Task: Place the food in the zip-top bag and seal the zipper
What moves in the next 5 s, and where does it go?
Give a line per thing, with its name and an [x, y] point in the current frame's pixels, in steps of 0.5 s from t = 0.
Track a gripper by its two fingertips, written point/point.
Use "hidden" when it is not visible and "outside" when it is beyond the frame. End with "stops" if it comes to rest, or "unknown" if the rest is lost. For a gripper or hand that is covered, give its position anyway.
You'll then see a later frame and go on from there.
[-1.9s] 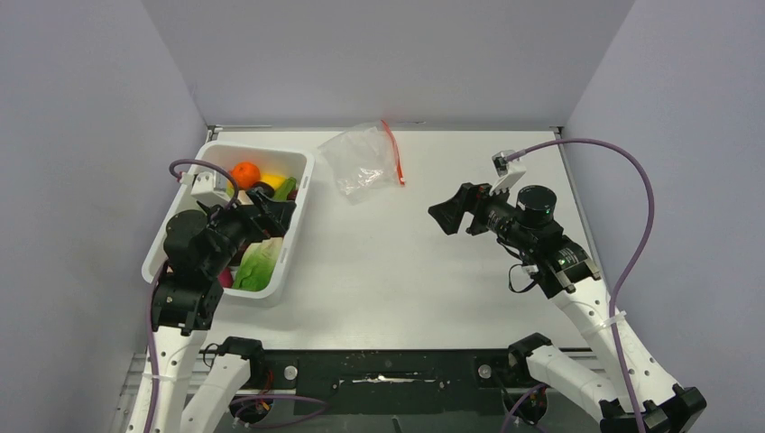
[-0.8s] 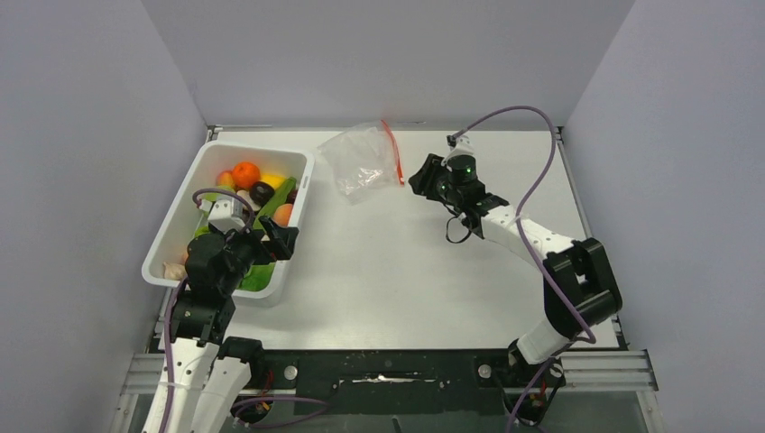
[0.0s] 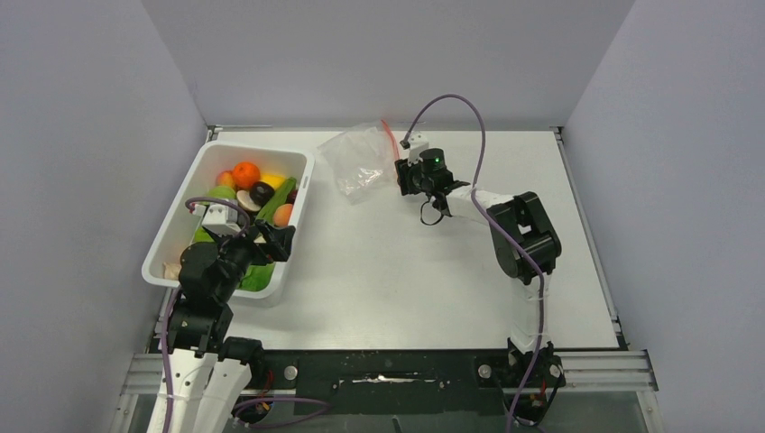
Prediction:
clear zip-top bag with red zipper: [362, 160] [362, 160] [360, 159] [360, 160] [369, 184] [369, 200] [387, 211] [401, 219] [396, 212] [413, 210] [420, 224]
robot's left gripper: [260, 226]/[292, 226] [259, 225]/[292, 226] [259, 226]/[291, 226] [258, 226]/[290, 226] [261, 226]/[292, 227] [274, 213]/[302, 219] [291, 185]/[317, 200] [372, 217]/[391, 240] [381, 214]/[405, 236] [393, 236]/[395, 238] [379, 239]/[379, 239]
robot's right gripper: [401, 180]/[412, 175] [398, 182]/[410, 174] [397, 179]/[407, 172] [402, 179]/[402, 179] [407, 188]/[408, 188] [412, 200]/[413, 199] [436, 209]/[437, 208] [433, 206]/[434, 206] [428, 200]/[429, 200] [432, 208]/[433, 208] [465, 224]/[466, 223]

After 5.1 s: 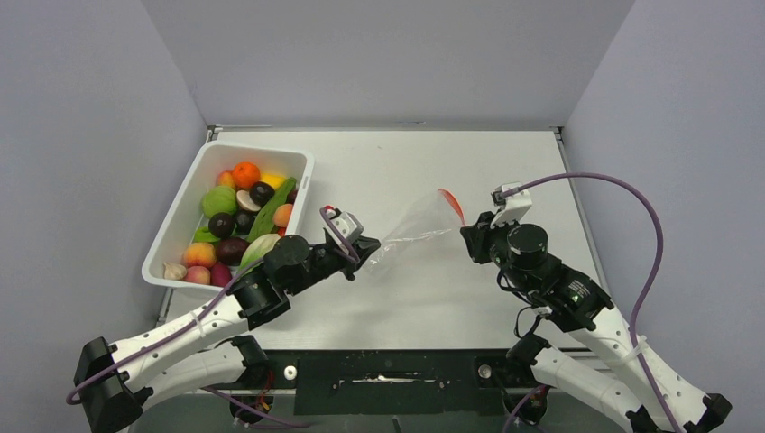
clear zip-top bag with red zipper: [421, 226] [411, 237] [392, 264] [393, 264] [392, 262] [387, 263] [379, 264] [374, 263] [376, 247] [418, 211] [426, 205]
robot's left gripper: [379, 242]/[379, 242] [386, 263]/[386, 263] [382, 275]/[382, 275] [371, 269]/[379, 277] [358, 273]/[365, 276] [352, 282]/[359, 284] [351, 280]/[358, 282] [355, 276]/[362, 278] [347, 255]/[357, 255] [353, 226]/[372, 227] [370, 211]/[388, 213]
robot's right gripper: [465, 228]/[466, 227] [430, 239]/[447, 239] [435, 224]/[461, 227] [434, 232]/[459, 236] [421, 238]/[439, 242] [410, 247]/[423, 251] [402, 248]/[408, 248] [401, 251]/[401, 251] [405, 239]/[405, 239] [431, 204]/[431, 204] [402, 225]/[402, 225]

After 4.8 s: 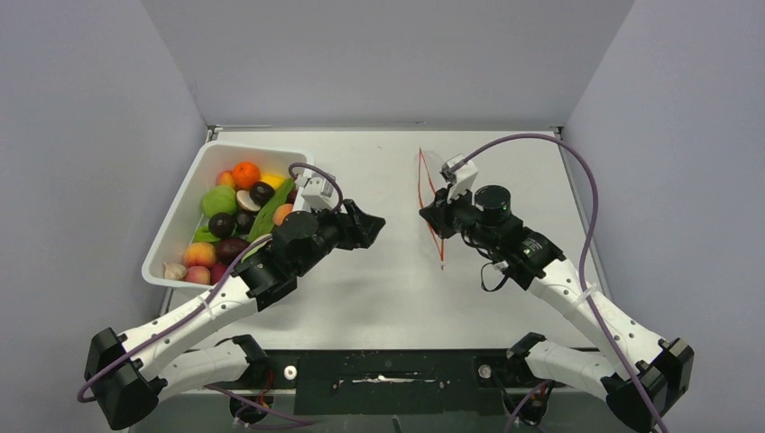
clear zip-top bag with red zipper: [435, 203] [417, 206] [398, 209] [393, 210] [391, 209] [390, 210] [390, 212] [396, 211] [403, 207] [402, 204] [397, 204]
robot's left gripper: [364, 217]/[382, 219] [368, 205]/[385, 206] [366, 209]/[378, 209] [375, 210]/[380, 210] [377, 216]/[377, 216] [378, 215]/[378, 215] [380, 216]/[380, 216] [365, 217]/[365, 217] [362, 218]/[370, 218] [379, 218]/[390, 218] [385, 218]/[396, 220]
robot's right gripper: [422, 210]/[422, 210] [392, 232]/[392, 232] [390, 230]/[390, 230] [385, 232]/[385, 232] [391, 227]/[400, 223] [389, 229]/[405, 222] [392, 231]/[400, 227] [438, 204]/[438, 204] [435, 202]/[435, 202] [414, 206]/[414, 206] [407, 207]/[407, 207]

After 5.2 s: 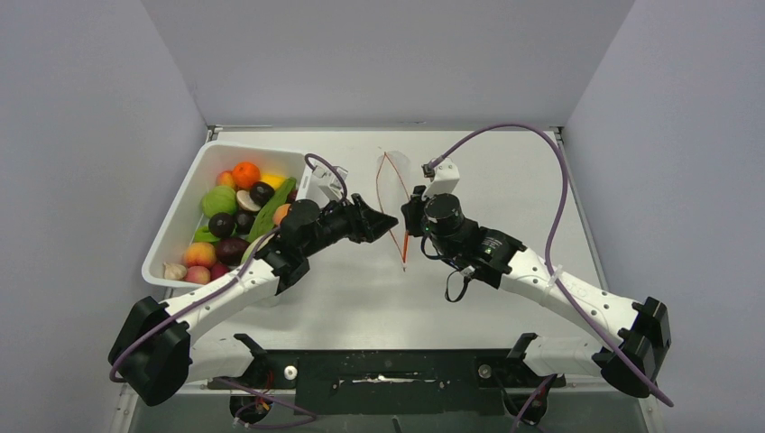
clear zip-top bag with red zipper: [394, 205] [408, 201] [411, 207] [423, 209] [424, 214] [421, 216] [412, 221] [411, 220] [409, 222] stops
dark purple mangosteen: [221, 225] [221, 225] [221, 225] [221, 225] hidden hidden [221, 225] [221, 225] [222, 224] [224, 215] [250, 209]
robot's left gripper: [385, 216]/[395, 218] [362, 215]/[362, 215] [365, 218]/[379, 220] [336, 202]/[362, 204] [259, 201]/[284, 194] [214, 225]/[240, 212] [200, 232]/[227, 218] [206, 233]/[232, 219] [212, 229]/[231, 220] [211, 219]/[229, 209] [231, 207]/[248, 199]
robot's right gripper: [405, 207]/[405, 207] [446, 200]/[446, 200] [442, 207]/[442, 207] [442, 209]/[442, 209] [440, 216]/[440, 216] [438, 218]/[438, 218] [432, 220]/[432, 220] [426, 224]/[426, 224] [424, 227]/[424, 227] [421, 229]/[421, 229] [417, 226]/[417, 226]

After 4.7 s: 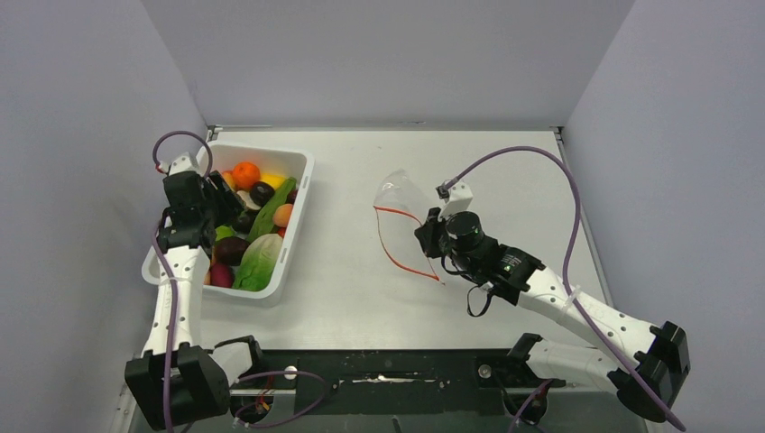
clear zip-top bag with red zipper: [405, 226] [405, 224] [405, 223] [389, 214] [383, 216] [381, 222] [386, 226] [396, 227] [405, 227] stops
dark purple mangosteen: [229, 209] [267, 208] [305, 207] [349, 221] [360, 223] [371, 230] [403, 244] [421, 251] [426, 254] stops
robot's left gripper: [219, 210]/[237, 200] [259, 205]/[275, 199] [295, 209]/[307, 207] [340, 221]/[350, 220] [349, 225]/[361, 222] [345, 227]/[361, 223] [343, 222]/[359, 220] [309, 198]/[331, 197] [251, 198]/[274, 190] [231, 204]/[247, 195] [237, 206]/[246, 199]
robot's right gripper: [419, 231]/[419, 231] [414, 214]/[414, 214] [406, 216]/[406, 216] [385, 207]/[385, 207] [375, 212]/[375, 212] [377, 215]/[377, 215] [384, 216]/[384, 216] [399, 215]/[399, 215] [406, 217]/[406, 217] [410, 220]/[410, 220] [413, 219]/[413, 219]

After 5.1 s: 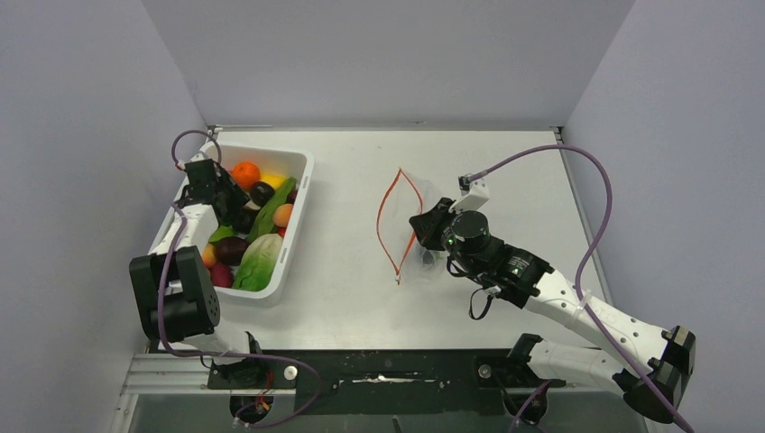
beige mushroom: [247, 201] [247, 201] [248, 199] [249, 193] [267, 188] [295, 190] [334, 206] [372, 221] [379, 223] [407, 253] [410, 255]
robot's left gripper: [237, 206]/[246, 199] [240, 203]/[246, 198] [241, 201]/[242, 200] [237, 195]/[239, 194] [250, 187]/[252, 185] [284, 189]/[286, 188] [326, 204]/[328, 205] [360, 220]/[361, 220] [360, 218]/[365, 219] [348, 211]/[362, 213] [286, 198]/[313, 194]

